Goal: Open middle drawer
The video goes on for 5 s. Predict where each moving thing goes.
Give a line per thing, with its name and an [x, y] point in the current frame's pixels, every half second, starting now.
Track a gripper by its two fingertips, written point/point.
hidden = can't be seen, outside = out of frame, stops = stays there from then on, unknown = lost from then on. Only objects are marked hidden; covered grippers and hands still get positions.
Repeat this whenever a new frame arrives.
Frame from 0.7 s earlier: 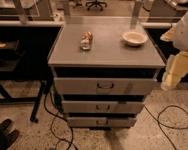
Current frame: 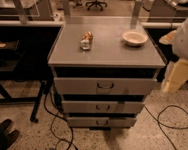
robot gripper: [160, 41]/[165, 93] [152, 58]/[158, 108] [144, 75]/[151, 124] [136, 91]/[143, 137] [128, 104]/[132, 145] [124, 104]/[126, 143] [120, 105]/[120, 140] [117, 106]/[114, 139] [114, 106]/[110, 136] [113, 105]/[107, 133] [112, 105]/[106, 132]

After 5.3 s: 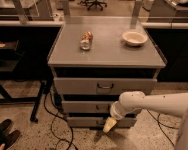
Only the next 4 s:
gray drawer with black handle: [103, 106] [103, 106] [103, 106] [103, 106] [103, 107] [103, 108] [103, 111] [103, 116] [103, 119]
robot gripper: [111, 105]/[105, 131] [113, 100]/[106, 125] [116, 100]/[108, 124] [119, 100]/[110, 124] [119, 101]/[111, 125] [119, 103]/[113, 129] [121, 108]/[115, 134] [123, 112]/[117, 138] [127, 118]/[122, 146]

